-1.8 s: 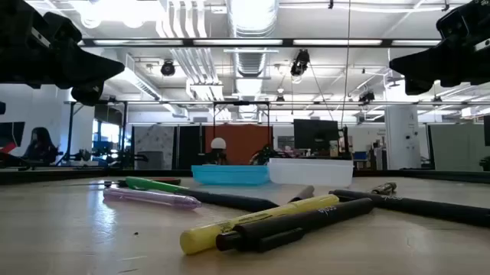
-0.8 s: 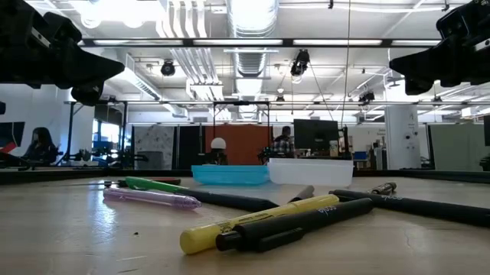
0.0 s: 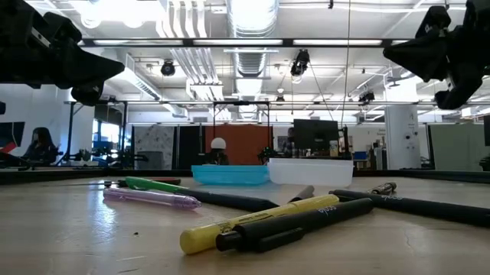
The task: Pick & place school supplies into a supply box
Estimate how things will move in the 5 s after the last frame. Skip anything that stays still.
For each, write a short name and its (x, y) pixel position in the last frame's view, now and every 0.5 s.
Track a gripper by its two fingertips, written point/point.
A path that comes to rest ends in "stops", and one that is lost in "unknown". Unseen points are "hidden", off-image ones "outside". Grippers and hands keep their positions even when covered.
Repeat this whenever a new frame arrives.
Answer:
red and black pen: (143, 182) (143, 182) (143, 182) (143, 182) (143, 182) (143, 182) (143, 182) (143, 182) (143, 182) (143, 182) (206, 142)
robot's left gripper: (122, 76)/(122, 76) (122, 76)/(122, 76) (126, 69)/(126, 69) (118, 47)/(118, 47) (127, 36)/(127, 31) (137, 89)/(143, 84) (167, 141)/(172, 139) (181, 153)/(185, 151) (166, 171)/(168, 171) (153, 200)/(153, 201) (181, 123)/(183, 121)
robot's right gripper: (383, 54)/(383, 54) (382, 46)/(382, 46) (375, 68)/(375, 68) (379, 64)/(379, 65) (372, 77)/(373, 82) (372, 103)/(380, 118) (384, 108)/(395, 119) stops

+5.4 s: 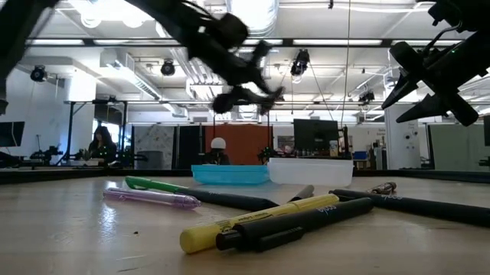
red and black pen: (268, 102) (308, 151) hidden hidden hidden hidden hidden hidden hidden hidden hidden
green pen: (161, 186) (161, 186) (161, 186) (161, 186) (161, 186) (161, 185) (204, 172) (275, 152) (318, 141) hidden hidden
clear box with blue lid: (273, 172) (273, 172) (269, 172) (266, 172) (266, 172) (266, 172) (266, 172) (266, 172) (261, 172) (250, 171) (247, 172)
robot's left gripper: (273, 102)/(276, 98) (316, 148)/(319, 145) (290, 133)/(297, 129) (205, 108)/(197, 102) (167, 170)/(149, 172) (150, 195)/(144, 196) (205, 141)/(206, 140) (303, 117)/(304, 115) (307, 162)/(310, 160) (277, 168)/(285, 165) (267, 147)/(274, 143)
robot's right gripper: (383, 110)/(396, 121) (383, 110)/(396, 121) (386, 113)/(399, 124) (387, 121)/(399, 130) (390, 132)/(402, 140) (391, 135)/(404, 143) (389, 133)/(403, 140) (388, 136)/(402, 144) (389, 137)/(403, 145) (390, 139)/(403, 146) (391, 142)/(405, 149)

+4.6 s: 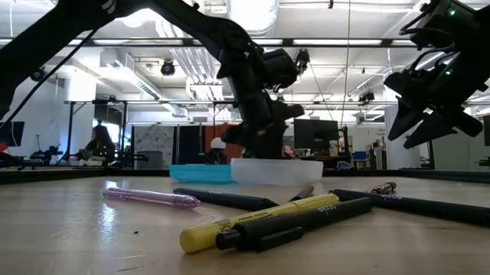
translucent purple pen: (152, 198) (152, 198) (152, 198) (152, 198) (153, 196) (166, 154) hidden hidden hidden hidden hidden
robot's left gripper: (267, 166)/(275, 164) (260, 137)/(263, 131) (165, 136)/(157, 131) (139, 155)/(120, 154) (133, 206)/(113, 207) (106, 192)/(104, 192) (245, 110)/(245, 109) (296, 153)/(297, 152) (262, 175)/(269, 171) (236, 120)/(240, 116) (213, 120)/(218, 114)
robot's right gripper: (390, 140)/(404, 147) (392, 143)/(405, 150) (398, 149)/(403, 154) (384, 155)/(386, 156) (384, 156)/(386, 155) (383, 143)/(387, 141) (382, 142)/(390, 140) (385, 141)/(395, 140) (395, 149)/(400, 148) (388, 154)/(377, 152) (403, 178)/(380, 176)

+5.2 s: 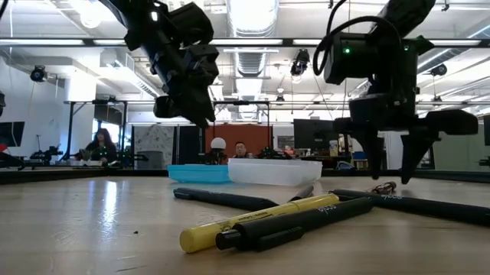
orange pen: (374, 192) (363, 189) (333, 156) (297, 144) hidden hidden hidden hidden hidden hidden hidden
glossy brown pen: (384, 189) (384, 189) (384, 189) (384, 189) (384, 189) (384, 189) (384, 189) (384, 189) (374, 173) (347, 151) (320, 155)
robot's left gripper: (207, 125)/(212, 119) (209, 124)/(214, 118) (213, 121)/(218, 115) (214, 104)/(219, 96) (212, 95)/(217, 87) (211, 97)/(215, 89) (209, 98)/(213, 91) (210, 98)/(213, 91) (209, 98)/(213, 91) (211, 106)/(215, 99) (210, 105)/(214, 97)
robot's right gripper: (400, 184)/(376, 181) (397, 199)/(395, 199) (363, 137)/(363, 137) (306, 150)/(305, 150) (301, 161)/(301, 160) (314, 150)/(306, 146) (395, 150)/(374, 147) (399, 180)/(376, 175) (397, 198)/(392, 197) (334, 128)/(333, 128) (293, 143)/(293, 142)

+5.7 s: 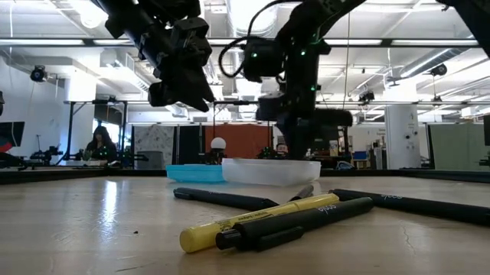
black pen: (227, 201) (227, 201) (227, 201) (227, 201) (227, 201) (227, 201) (227, 201) (221, 200) (226, 176) (252, 143) hidden
robot's left gripper: (207, 108)/(211, 100) (208, 107)/(212, 100) (210, 105)/(214, 98) (211, 105)/(215, 97) (211, 104)/(214, 97) (211, 95)/(206, 88) (211, 143)/(198, 143) (217, 199)/(202, 203) (200, 208)/(199, 208) (278, 105)/(278, 104) (264, 148)/(269, 145)
robot's right gripper: (295, 163)/(294, 163) (289, 160)/(288, 159) (287, 160)/(286, 160) (289, 157)/(281, 153) (309, 123)/(315, 123) (369, 121)/(370, 121) (432, 108)/(439, 112) (440, 110)/(445, 113) (419, 106)/(429, 110) (399, 97)/(419, 101) (407, 103)/(427, 106)

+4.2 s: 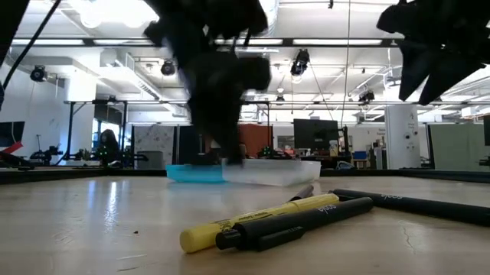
black pen: (232, 160) (265, 132) hidden hidden hidden hidden hidden hidden hidden hidden hidden
black pen with white logo: (417, 207) (417, 207) (417, 207) (417, 207) (417, 207) (417, 207) (419, 206) (322, 115) hidden (281, 160) hidden
robot's left gripper: (240, 163)/(240, 163) (267, 129)/(268, 129) (259, 145)/(265, 142) (268, 92)/(273, 86) (241, 60)/(247, 52) (205, 55)/(209, 49) (170, 63)/(172, 59) (131, 103)/(133, 97) (138, 95)/(141, 87) (152, 86)/(155, 79) (154, 85)/(157, 77)
robot's right gripper: (401, 99)/(419, 103) (399, 98)/(420, 102) (407, 104)/(425, 107) (392, 131)/(409, 138) (386, 151)/(403, 156) (352, 193)/(380, 193) (368, 205)/(370, 205) (300, 114)/(301, 114) (287, 137)/(285, 136) (267, 157)/(267, 157) (254, 153)/(248, 148)

